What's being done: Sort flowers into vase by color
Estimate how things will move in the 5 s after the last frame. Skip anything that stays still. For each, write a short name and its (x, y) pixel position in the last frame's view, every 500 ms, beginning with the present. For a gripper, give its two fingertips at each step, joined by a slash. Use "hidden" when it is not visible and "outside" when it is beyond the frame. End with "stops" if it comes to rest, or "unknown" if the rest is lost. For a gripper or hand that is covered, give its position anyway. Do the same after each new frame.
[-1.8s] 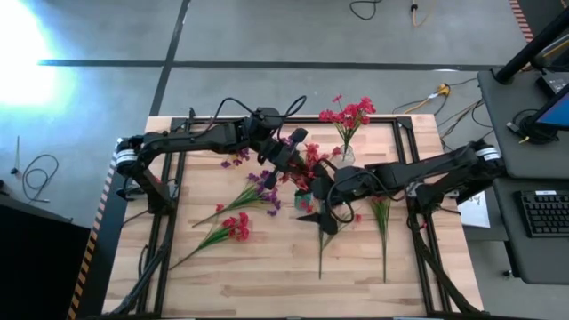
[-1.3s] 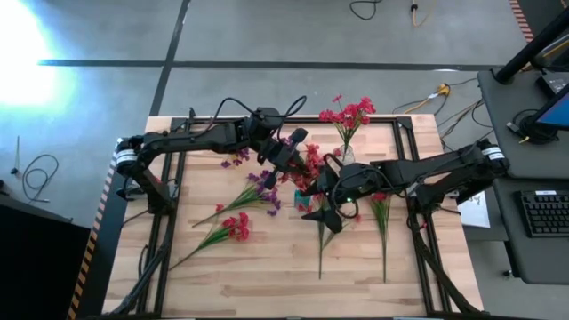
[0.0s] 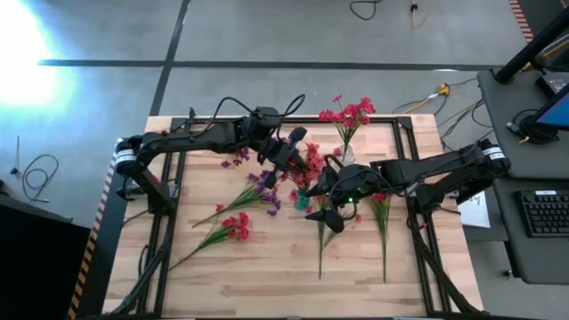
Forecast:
robot's left gripper: (311, 172)/(311, 172) (306, 165)/(303, 171) (294, 151)/(290, 162) (263, 171)/(258, 183) (248, 201)/(247, 212) (224, 230)/(225, 241) (212, 241)/(216, 249) (203, 237)/(207, 246) (205, 241)/(208, 249) (208, 243)/(209, 245) (206, 242)/(206, 242)
robot's right gripper: (305, 216)/(305, 196) (308, 213)/(306, 192) (308, 214)/(305, 192) (319, 226)/(313, 203) (333, 249)/(327, 227) (354, 257)/(356, 237) (354, 259)/(356, 238) (352, 262)/(351, 241) stops

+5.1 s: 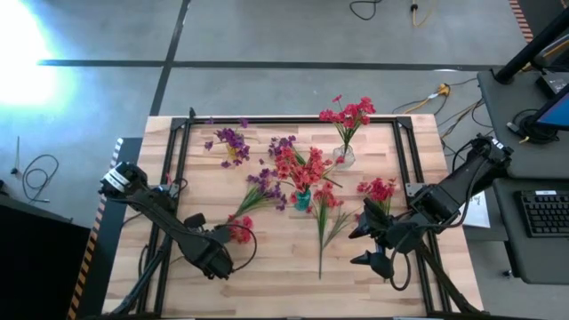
pink-red flower bunch: (227, 233) (222, 220) (252, 236) (283, 252) (286, 253) (290, 255) (307, 244) (362, 175) (372, 147) (381, 119) (376, 118)
robot's left gripper: (205, 242)/(205, 242) (200, 233)/(200, 233) (248, 244)/(248, 244) (281, 246)/(281, 246) (288, 245)/(288, 245) (288, 243)/(288, 246) (279, 233)/(280, 245) (262, 218)/(264, 231) (244, 201)/(247, 212) (237, 197)/(241, 208) (237, 196)/(240, 207)
robot's right gripper: (351, 261)/(350, 239) (350, 260)/(349, 237) (331, 261)/(327, 236) (296, 268)/(294, 241) (279, 262)/(281, 237) (279, 251)/(280, 246) (291, 244)/(291, 243) (341, 179)/(342, 178) (364, 137)/(366, 136) (367, 124)/(368, 124) (363, 124)/(364, 124)

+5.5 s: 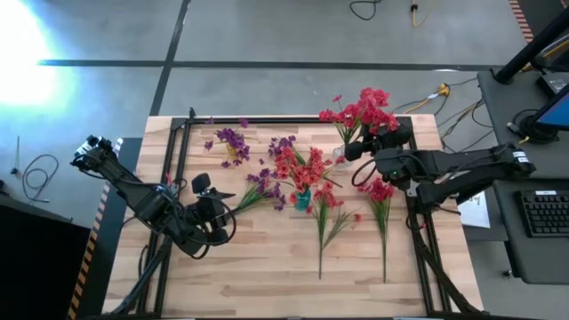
pink-red flower bunch: (371, 117) (366, 119) (362, 120) (358, 122) (358, 123) (357, 126) (356, 134) (356, 140) stops
robot's left gripper: (236, 196)/(239, 206) (235, 195)/(238, 206) (233, 195)/(236, 206) (232, 195)/(236, 206) (232, 195)/(236, 206) (232, 196)/(236, 207) (232, 197)/(236, 208) (233, 213)/(236, 223) (231, 227)/(233, 237) (230, 220)/(232, 228) (232, 213)/(236, 222)
robot's right gripper: (362, 121)/(363, 121) (358, 124)/(359, 124) (355, 126)/(356, 126) (352, 128)/(359, 125) (350, 129)/(361, 125) (350, 130)/(367, 124) (349, 138)/(367, 129) (352, 139)/(370, 129) (357, 141)/(374, 130) (366, 156)/(382, 146) (365, 157)/(380, 147)

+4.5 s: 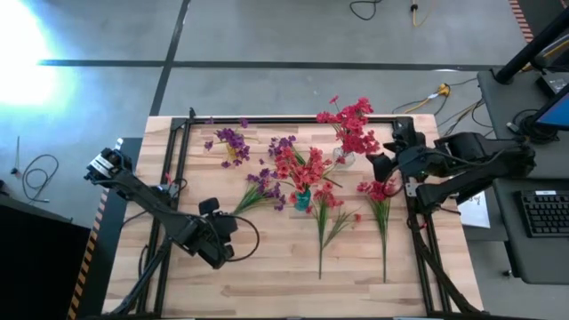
purple flower bunch: (258, 195) (258, 195) (258, 195) (258, 197) (259, 208) (257, 246) (257, 257) stops
robot's left gripper: (230, 220)/(232, 228) (232, 213)/(236, 222) (234, 213)/(238, 221) (235, 218)/(235, 219) (231, 220)/(231, 220) (225, 244)/(225, 244) (226, 240)/(226, 240) (230, 244)/(231, 255) (237, 256)/(237, 274) (242, 250)/(242, 266) (243, 252)/(243, 262)
robot's right gripper: (366, 156)/(382, 146) (365, 157)/(380, 147) (358, 162)/(374, 150) (358, 166)/(373, 154) (358, 180)/(371, 166) (360, 196)/(371, 179) (367, 215)/(377, 198) (363, 220)/(373, 202) stops

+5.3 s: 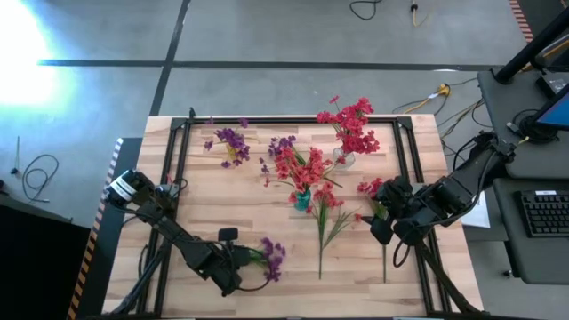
purple flower bunch: (259, 258) (260, 252) (257, 245) (249, 245) (256, 242) (270, 250) (271, 242) (271, 240) (270, 239) (269, 239) (255, 226)
robot's left gripper: (243, 256)/(243, 257) (244, 251)/(244, 251) (252, 228)/(252, 228) (253, 228)/(253, 228) (269, 233)/(269, 233) (279, 241)/(279, 241) (279, 241)/(279, 241) (279, 228)/(283, 240) (280, 221)/(287, 238) (283, 226)/(284, 227) (278, 219)/(278, 219)
robot's right gripper: (361, 217)/(371, 199) (360, 219)/(370, 200) (350, 219)/(358, 198) (324, 243)/(325, 219) (288, 249)/(292, 223) (276, 250)/(280, 226) (275, 236)/(275, 233) (275, 234)/(275, 234) (277, 228)/(277, 228) (277, 229)/(277, 227) (276, 235)/(279, 221)

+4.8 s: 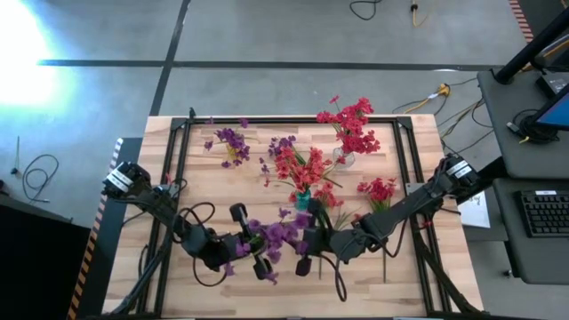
purple flower bunch: (270, 240) (232, 205) (193, 171) (184, 133) (172, 108) (148, 86) (166, 80) (182, 74) (193, 75) (202, 79) (210, 84)
robot's left gripper: (283, 226)/(283, 226) (264, 207)/(264, 207) (222, 167)/(222, 167) (207, 132)/(207, 132) (191, 105)/(191, 105) (170, 87)/(170, 87) (184, 83)/(184, 83) (200, 83)/(200, 83) (208, 88)/(208, 88) (216, 96)/(216, 96) (222, 103)/(222, 103)
robot's right gripper: (276, 233)/(278, 224) (283, 233)/(287, 216) (300, 222)/(304, 203) (323, 204)/(326, 184) (323, 191)/(327, 173) (322, 191)/(327, 172) (319, 182)/(325, 164) (318, 179)/(324, 162) stops

